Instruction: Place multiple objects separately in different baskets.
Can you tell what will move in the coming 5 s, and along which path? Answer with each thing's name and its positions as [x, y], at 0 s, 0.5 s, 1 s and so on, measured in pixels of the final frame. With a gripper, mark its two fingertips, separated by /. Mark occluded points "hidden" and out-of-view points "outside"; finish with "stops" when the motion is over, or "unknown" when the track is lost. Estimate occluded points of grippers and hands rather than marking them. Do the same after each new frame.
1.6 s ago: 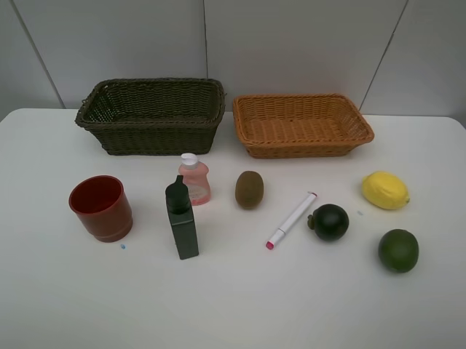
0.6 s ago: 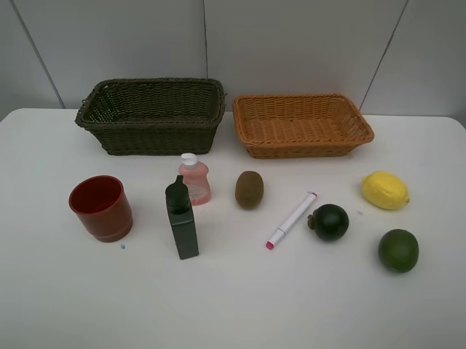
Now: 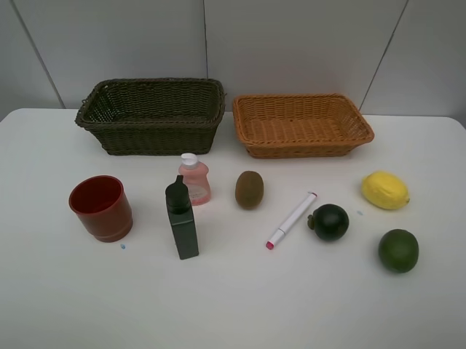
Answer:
black robot gripper: outside outside outside outside [432, 215]/[465, 223] [417, 217]/[465, 226] [394, 229]/[452, 240] [378, 244]/[435, 255] [366, 255]/[421, 266] [369, 252]/[417, 263] [373, 253]/[414, 261]

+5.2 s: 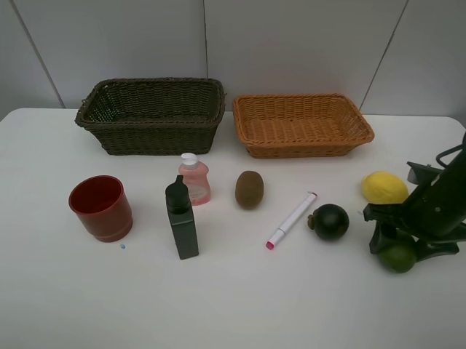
green lime: [396, 252] [408, 225] [443, 132] [416, 74] [363, 81] [333, 106] [327, 124] [325, 129] [321, 128] [321, 130] [323, 132]
black robot gripper: [373, 253]/[414, 261] [383, 228]/[428, 234] [416, 136]/[456, 137] [389, 82]/[433, 79] [342, 88]/[379, 85] [316, 112]/[346, 110] [311, 129]/[339, 128] [310, 134]/[338, 132] [306, 134]/[342, 132] [304, 127]/[346, 124] [319, 100]/[366, 95]

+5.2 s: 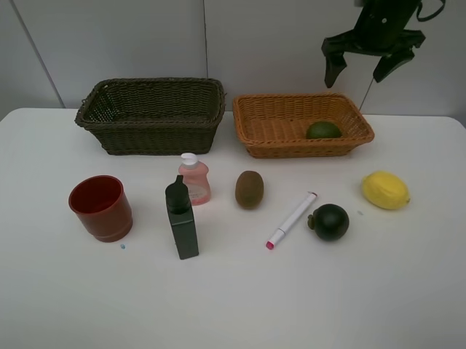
yellow lemon: [385, 190] [385, 190] [385, 190] [385, 190] [385, 190] [385, 190] [385, 190] [385, 191] [385, 191] [385, 153] [386, 108]
black robot gripper: [328, 87]/[377, 81] [348, 105]/[394, 91] [357, 138]/[398, 121] [366, 172]/[402, 151] [372, 198]/[406, 174] [371, 203]/[406, 179] [368, 208]/[403, 183] [368, 209]/[401, 185] [370, 206]/[399, 185] [368, 167]/[402, 148] [366, 120]/[405, 103]

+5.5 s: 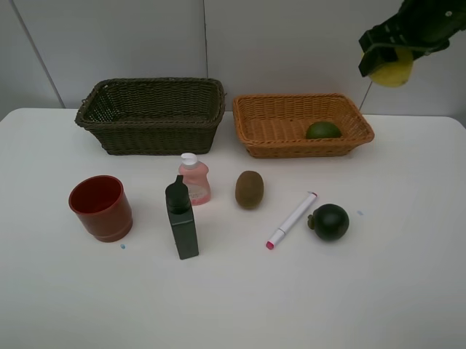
yellow lemon: [387, 65] [354, 69] [328, 78] [324, 101] [323, 110] [313, 111] stops
black robot gripper: [363, 75]/[408, 60] [334, 73]/[372, 66] [310, 78]/[344, 76] [309, 102]/[340, 100] [308, 111]/[339, 108] [302, 111]/[341, 110] [301, 111]/[341, 110] [306, 94]/[349, 93] [326, 99]/[374, 99] [323, 132]/[376, 131] [316, 185]/[370, 184]

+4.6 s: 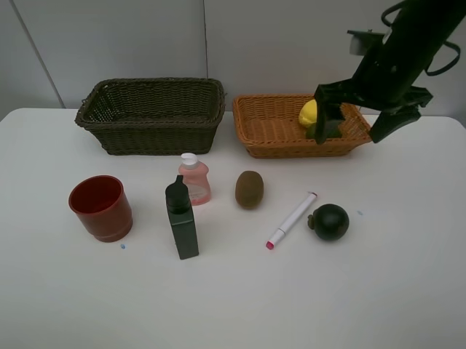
dark round mangosteen: [329, 222] [329, 222] [329, 222] [329, 222] [329, 222] [324, 222] [323, 222] [328, 200] [336, 118] [312, 107] [289, 97]
black robot gripper: [320, 143]/[374, 142] [314, 200]/[369, 199] [301, 221]/[354, 220] [298, 231]/[350, 229] [297, 230]/[349, 228] [303, 229]/[343, 226] [304, 228]/[341, 226] [307, 206]/[347, 204] [313, 124]/[358, 122] [293, 113]/[332, 110] [273, 101]/[306, 98]

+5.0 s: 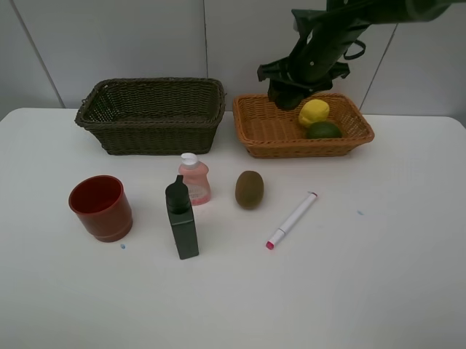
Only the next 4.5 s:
dark round mangosteen: [287, 96] [281, 121] [280, 129] [279, 129] [281, 129] [281, 129] [281, 129] [281, 129] [281, 129] hidden
black robot gripper: [271, 100]/[304, 97] [266, 126]/[296, 124] [265, 135]/[295, 133] [262, 137]/[303, 134] [262, 131]/[305, 128] [267, 101]/[316, 97] [263, 99]/[317, 95] [257, 101]/[316, 98] [242, 138]/[299, 132] [228, 171]/[282, 171]

